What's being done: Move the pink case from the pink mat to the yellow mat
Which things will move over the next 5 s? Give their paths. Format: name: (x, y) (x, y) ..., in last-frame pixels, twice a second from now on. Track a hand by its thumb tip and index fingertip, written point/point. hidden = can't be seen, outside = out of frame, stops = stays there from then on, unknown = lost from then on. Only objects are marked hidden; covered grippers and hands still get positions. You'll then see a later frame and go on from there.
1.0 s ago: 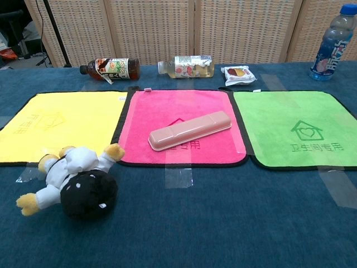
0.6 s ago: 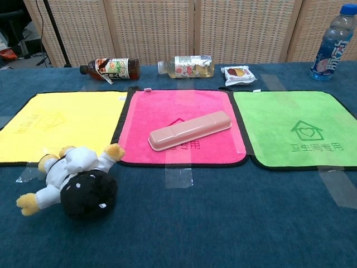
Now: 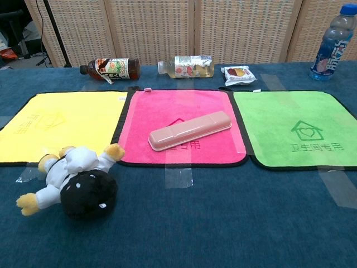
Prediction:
pink plastic case: (190, 131) (190, 131) (190, 131) (190, 131) (190, 131) (190, 131) (190, 131) (190, 131) (186, 130) (169, 128) (145, 125)
five-fingered robot hand: outside outside (0, 109)/(59, 66) (54, 108)/(115, 69) (105, 108)/(162, 80) (141, 115)/(196, 97) (159, 120)/(213, 113) (164, 127)/(218, 125) (157, 128)/(209, 125) (140, 127)/(191, 124) (114, 125)/(167, 121)

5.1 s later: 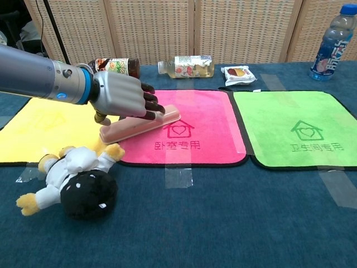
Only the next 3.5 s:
pink plastic case: (140, 125) (118, 123) (94, 123) (76, 125) stops
five-fingered robot hand: (109, 124)/(162, 120) (85, 122)/(139, 119) (56, 122)/(112, 118) (24, 122)/(84, 118) (10, 118)/(70, 110) (33, 117)/(90, 104) (59, 122)/(101, 87) (39, 98)/(41, 44)

